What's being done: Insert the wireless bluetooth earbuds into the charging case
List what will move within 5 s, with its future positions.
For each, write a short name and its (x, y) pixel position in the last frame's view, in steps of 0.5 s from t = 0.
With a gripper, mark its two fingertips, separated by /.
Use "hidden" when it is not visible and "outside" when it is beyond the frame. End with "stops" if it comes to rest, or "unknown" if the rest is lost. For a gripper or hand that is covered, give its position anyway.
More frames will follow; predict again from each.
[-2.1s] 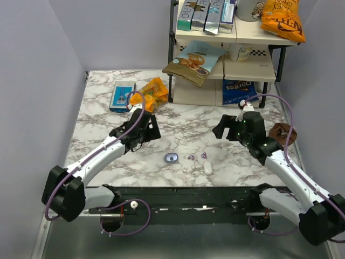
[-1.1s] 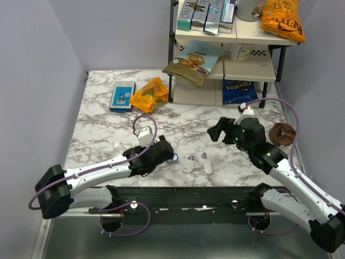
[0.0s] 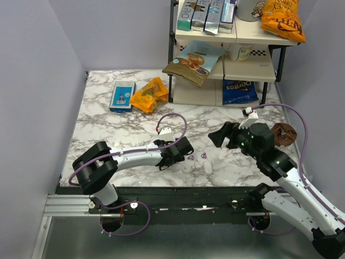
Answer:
robot's left gripper: (162, 160)/(178, 156) (164, 160)/(178, 158) (165, 160)/(178, 158) (167, 146)/(180, 146) (173, 145)/(183, 156) (180, 142)/(186, 155) (183, 144)/(189, 158) (184, 144)/(190, 158) (182, 144)/(189, 158) (182, 143)/(188, 157) (182, 140)/(189, 154)
robot's right gripper: (209, 134)/(224, 134) (209, 134)/(224, 134) (209, 135)/(224, 134) (212, 132)/(226, 131) (206, 137)/(219, 132) (193, 145)/(204, 137) (184, 149)/(194, 140) (184, 148)/(195, 140) (186, 146)/(198, 138) (189, 144)/(201, 137) (185, 145)/(193, 140)

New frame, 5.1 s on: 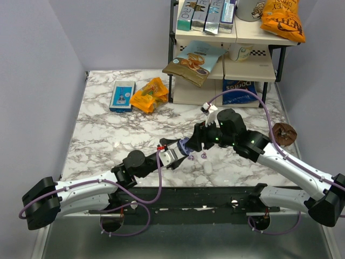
lavender charging case: (184, 146) (185, 146) (188, 144) (194, 140) (198, 138) (196, 142) (191, 148) (190, 150) (190, 150) (190, 149) (185, 149)
robot's left gripper: (182, 140)/(189, 154) (181, 140)/(189, 154) (183, 138)/(191, 151) (178, 133)/(190, 150) (184, 137)/(189, 154) (191, 144)/(192, 159) (191, 144)/(192, 156) (193, 149)/(193, 159) (193, 153)/(193, 159) (193, 152)/(193, 158) (188, 150)/(189, 155)
robot's right gripper: (185, 145)/(193, 140) (188, 142)/(190, 141) (191, 140)/(193, 139) (197, 137)/(198, 135) (204, 130)/(205, 128) (197, 140)/(198, 138) (192, 144)/(193, 142) (191, 145)/(192, 143) (190, 147)/(191, 144) (189, 151)/(192, 140) (202, 133)/(214, 121)

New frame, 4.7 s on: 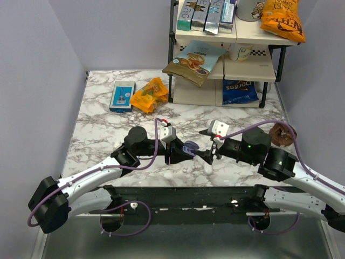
lavender charging case: (190, 148) (180, 149) (175, 152) (172, 153) (172, 153) (173, 154) (173, 154) (173, 154) (173, 154) (173, 154) (171, 150)
purple earbud: hidden (191, 158) (191, 158) (191, 158) (191, 158) (191, 158) (191, 158) (191, 158) (190, 159) (190, 157) (197, 139)
robot's left gripper: (193, 151)/(193, 157) (182, 151)/(184, 157) (178, 154)/(181, 159) (176, 154)/(179, 159) (176, 154)/(179, 159) (176, 155)/(179, 160) (176, 156)/(179, 161) (177, 156)/(179, 161) (177, 156)/(179, 161) (177, 156)/(179, 161) (174, 153)/(177, 157)
robot's right gripper: (192, 150)/(198, 133) (208, 136)/(216, 133) (194, 153)/(200, 150) (189, 154)/(195, 152) (191, 157)/(195, 155) (189, 158)/(196, 156) (190, 155)/(194, 154) (190, 156)/(192, 155) (191, 157)/(192, 157) (191, 156)/(191, 156) (199, 138)/(199, 138)

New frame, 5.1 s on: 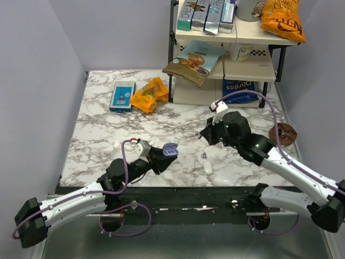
lavender charging case: (170, 149) (177, 138) (189, 138) (190, 139) (190, 139) (190, 138) (189, 138) (188, 137) (185, 140) (179, 148) (178, 149)
purple earbud: (198, 135) (203, 134) (205, 135) (196, 138) (193, 140) (193, 141) (193, 141) (192, 141) (188, 144) (183, 151) (182, 152)
robot's left gripper: (174, 151)/(177, 155) (184, 137)/(186, 143) (192, 141)/(193, 146) (193, 142)/(193, 147) (193, 142)/(193, 147) (193, 141)/(193, 147) (192, 141)/(192, 146) (192, 140)/(192, 145) (186, 143)/(187, 149) (182, 150)/(184, 155) (182, 151)/(184, 156)
robot's right gripper: (201, 132)/(201, 132) (209, 130)/(209, 130) (207, 131)/(207, 131) (198, 134)/(198, 134) (195, 137)/(195, 137) (195, 138)/(195, 138) (194, 139)/(194, 139) (192, 142)/(199, 135) (213, 124)/(220, 121) (201, 152)/(207, 150) (199, 158)/(206, 155)

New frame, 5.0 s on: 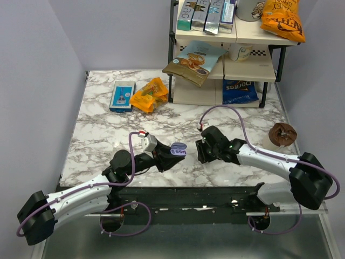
robot's right gripper: (199, 158)/(205, 156) (200, 156)/(206, 154) (202, 157)/(206, 156) (196, 149)/(199, 148) (193, 149)/(196, 148) (196, 157)/(200, 156) (196, 155)/(202, 154) (199, 154)/(205, 153) (200, 157)/(206, 156) (202, 157)/(205, 156) (205, 148)/(205, 148)

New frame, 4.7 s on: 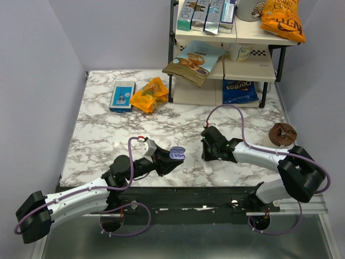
lavender charging case: (177, 153) (175, 147) (177, 140) (185, 133) (199, 127) (201, 124) stops
purple earbud: (181, 156) (179, 149) (180, 142) (185, 136) hidden hidden hidden hidden hidden hidden hidden
robot's left gripper: (181, 155)/(183, 160) (178, 154)/(181, 159) (179, 140)/(183, 144) (184, 133)/(189, 138) (202, 128)/(205, 133) (205, 123)/(209, 128) stops
robot's right gripper: (204, 156)/(204, 156) (205, 143)/(205, 143) (197, 138)/(197, 138) (192, 136)/(193, 136) (195, 131)/(196, 131) (200, 126)/(200, 126) (200, 125)/(200, 125) (199, 125)/(199, 125) (197, 126)/(200, 125) stops

